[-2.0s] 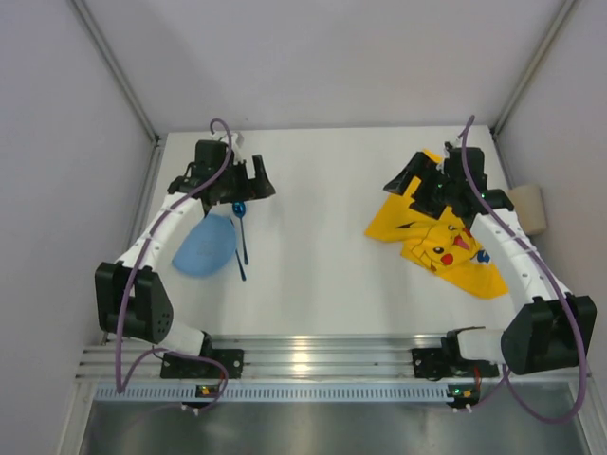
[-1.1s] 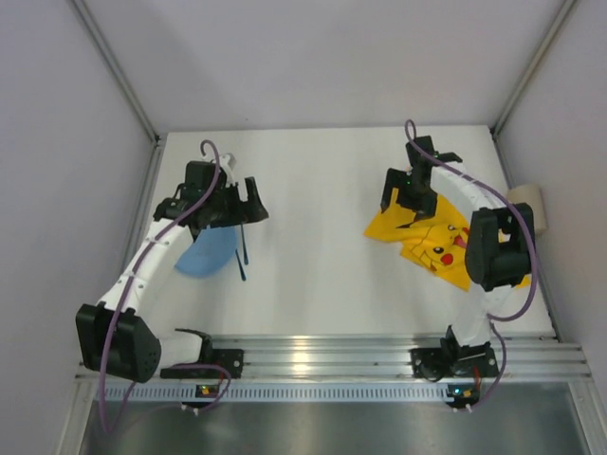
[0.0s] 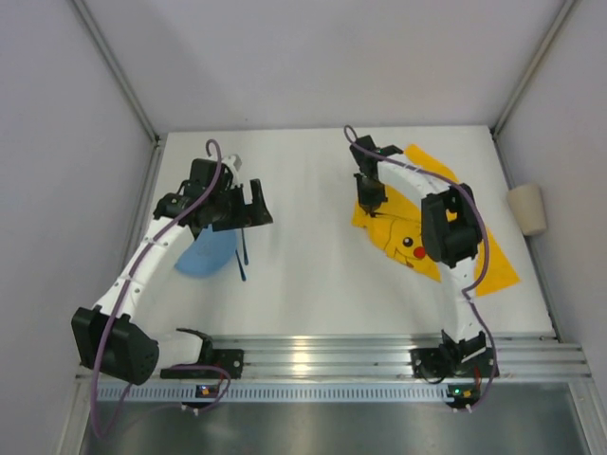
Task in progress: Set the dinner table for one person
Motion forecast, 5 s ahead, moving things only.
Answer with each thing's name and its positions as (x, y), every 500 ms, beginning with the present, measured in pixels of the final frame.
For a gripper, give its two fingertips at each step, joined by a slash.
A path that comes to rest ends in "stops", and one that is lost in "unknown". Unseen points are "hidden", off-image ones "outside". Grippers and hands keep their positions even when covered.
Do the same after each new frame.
yellow Pikachu placemat: (437, 224) (364, 225) (321, 229) (321, 229) (322, 229) (348, 226) (359, 225) stops
robot's left gripper: (240, 224)/(271, 220) (237, 227)/(267, 221) (250, 241)/(280, 237) (261, 247)/(290, 244) (264, 238)/(292, 234) (265, 241)/(294, 236) (292, 249)/(319, 246) (296, 256)/(318, 254) (309, 260)/(309, 260) stops
robot's right gripper: (367, 212)/(368, 212) (298, 255)/(327, 245) (374, 205)/(407, 211) (388, 258)/(419, 266) (397, 244)/(401, 245) (423, 187)/(453, 196) (411, 248)/(442, 259) (406, 248)/(434, 261) (408, 243)/(416, 247) (407, 246)/(410, 248) (409, 253)/(412, 255)

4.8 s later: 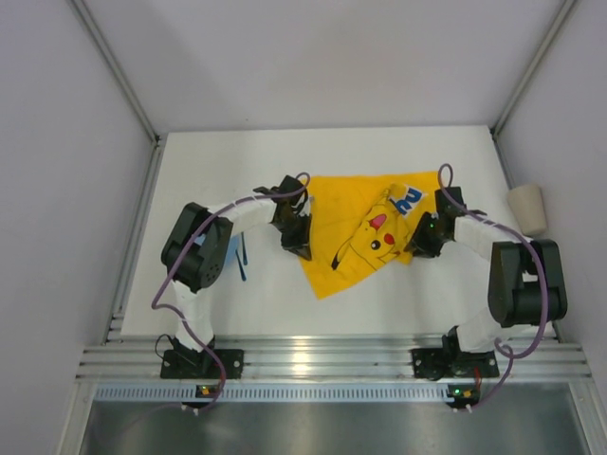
beige cup: (527, 209) (527, 209) (527, 209) (527, 209) hidden hidden hidden hidden hidden hidden (509, 198)
robot's left gripper: (310, 258)/(310, 258) (312, 257)/(312, 257) (293, 248)/(293, 248) (267, 237)/(267, 237) (262, 205)/(282, 201) (272, 233)/(291, 228) (284, 229)/(300, 224) (289, 234)/(305, 228) (303, 238)/(319, 233) (306, 240)/(322, 235) (308, 242)/(324, 237)
robot's right gripper: (406, 250)/(413, 254) (410, 254)/(410, 254) (452, 260)/(452, 261) (461, 249)/(471, 254) (478, 177)/(511, 196) (500, 153)/(528, 172) (513, 173)/(539, 191) (519, 185)/(543, 203) (518, 192)/(539, 209) (544, 199)/(545, 200) (526, 203)/(527, 203)

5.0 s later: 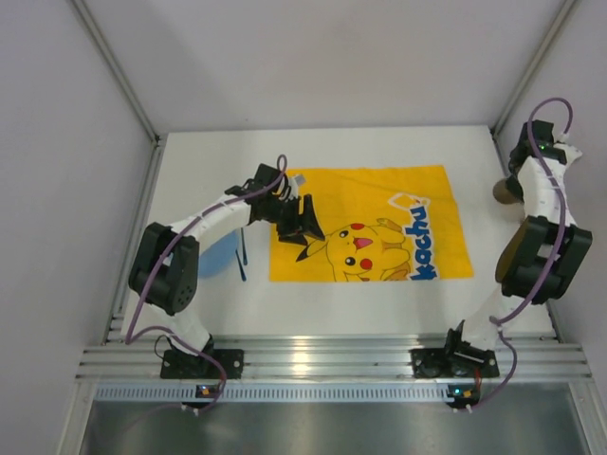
beige cup: (509, 198) (462, 181) (424, 162) (428, 168) (437, 166) (431, 165) (421, 171) (412, 177) stops
robot's left gripper: (308, 243)/(324, 238) (303, 242)/(320, 239) (286, 244)/(310, 241) (277, 249)/(303, 245) (276, 252)/(302, 249) (278, 252)/(304, 248) (279, 250)/(305, 246) (280, 250)/(305, 247) (259, 215)/(290, 211) (216, 229)/(244, 219) (227, 246)/(250, 245)
robot's right gripper: (523, 201)/(523, 201) (480, 186)/(481, 186) (441, 164)/(442, 165) (447, 172)/(448, 172) (459, 164)/(459, 164) (450, 157)/(451, 158) (436, 173)/(437, 174) (422, 171)/(444, 182) (427, 127)/(461, 142) (400, 186)/(434, 196) (400, 193)/(435, 200)

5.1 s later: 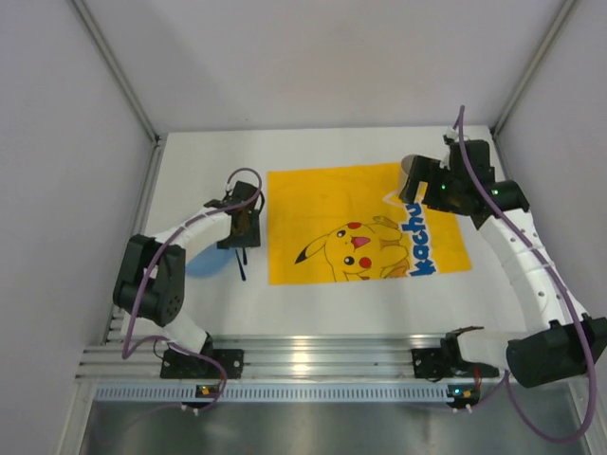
blue plate: (203, 245) (200, 245) (197, 243) (256, 197) (334, 214) (347, 215) (351, 217) stops
robot's left gripper: (229, 247)/(250, 246) (226, 241)/(236, 240) (230, 237)/(230, 237) (280, 192)/(280, 192) (366, 226)/(366, 226) (375, 225)/(381, 227) (318, 212)/(344, 218) (244, 230)/(263, 231) (238, 231)/(253, 230) (241, 226)/(250, 225) (248, 218)/(248, 218)
robot's right gripper: (401, 195)/(436, 203) (405, 201)/(440, 207) (406, 202)/(442, 208) (411, 200)/(447, 206) (429, 220)/(467, 228) (439, 231)/(480, 241) (432, 229)/(471, 238) (418, 227)/(455, 234) (418, 227)/(455, 234) (421, 225)/(459, 231) (421, 219)/(460, 224)

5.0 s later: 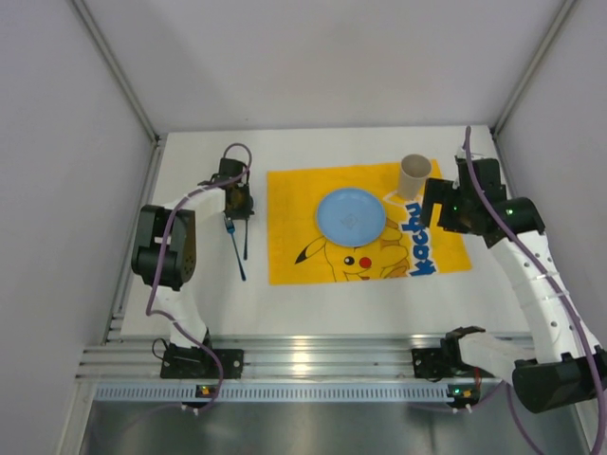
blue metal spoon: (247, 226) (268, 214) (312, 183) (325, 184) (339, 191) (393, 219) (411, 233) (406, 235) stops
robot's left gripper: (248, 218)/(248, 218) (265, 200)/(265, 200) (312, 174)/(312, 174) (326, 175)/(326, 175) (319, 182)/(330, 178) (264, 215)/(288, 210) (248, 230)/(272, 225) (244, 236)/(267, 232) (233, 248)/(255, 244) (220, 253)/(239, 249) (234, 240)/(234, 240)
robot's right gripper: (421, 219)/(460, 224) (372, 201)/(406, 201) (316, 209)/(345, 208) (318, 214)/(335, 214) (333, 216)/(334, 216) (396, 245)/(396, 245) (411, 251)/(412, 251) (405, 249)/(408, 250) (412, 244)/(427, 248) (421, 245)/(434, 249) (425, 239)/(437, 242)

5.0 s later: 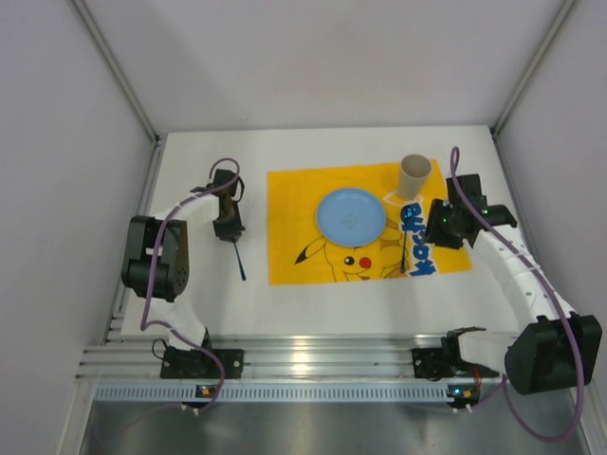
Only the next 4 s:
blue metal fork: (235, 246) (232, 244) (252, 234) (287, 241) (294, 243) stops
robot's left gripper: (233, 241)/(235, 241) (232, 236)/(232, 236) (255, 221)/(255, 221) (293, 230)/(293, 230) (292, 236)/(297, 235) (282, 222)/(306, 218) (243, 216)/(276, 212) (206, 230)/(240, 223) (205, 229)/(240, 221)
robot's right gripper: (425, 239)/(437, 242) (426, 237)/(437, 240) (426, 236)/(435, 238) (430, 238)/(439, 241) (432, 243)/(441, 246) (418, 239)/(451, 250) (420, 202)/(453, 214) (422, 215)/(450, 231) (427, 216)/(455, 233)

